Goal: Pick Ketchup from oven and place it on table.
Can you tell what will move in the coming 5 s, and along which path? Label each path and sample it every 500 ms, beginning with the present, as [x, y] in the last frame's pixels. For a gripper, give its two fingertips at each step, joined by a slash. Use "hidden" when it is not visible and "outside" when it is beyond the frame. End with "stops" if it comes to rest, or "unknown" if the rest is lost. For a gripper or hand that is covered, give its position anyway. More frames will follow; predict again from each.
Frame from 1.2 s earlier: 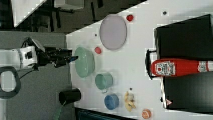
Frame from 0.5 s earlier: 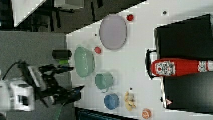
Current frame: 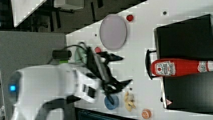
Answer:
red ketchup bottle: [182, 67] [182, 67] [183, 66] [170, 62] [122, 52] [77, 43] [96, 52] [113, 59] [121, 61] [129, 63] [134, 64]
robot gripper: [132, 80]/[123, 59] [162, 82]/[152, 60] [168, 79]/[161, 62] [155, 73]/[149, 61] [117, 66]/[108, 54] [82, 59]/[69, 47] [99, 64]/[90, 54] [114, 68]/[107, 60] [110, 64]/[103, 55] [106, 59]/[98, 50] [91, 53]/[82, 43]

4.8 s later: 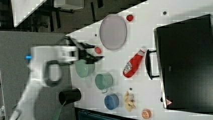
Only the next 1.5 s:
robot gripper: [103, 57]/[96, 46] [88, 58]/[80, 46] [84, 66]/[77, 52] [80, 65]/[73, 52]

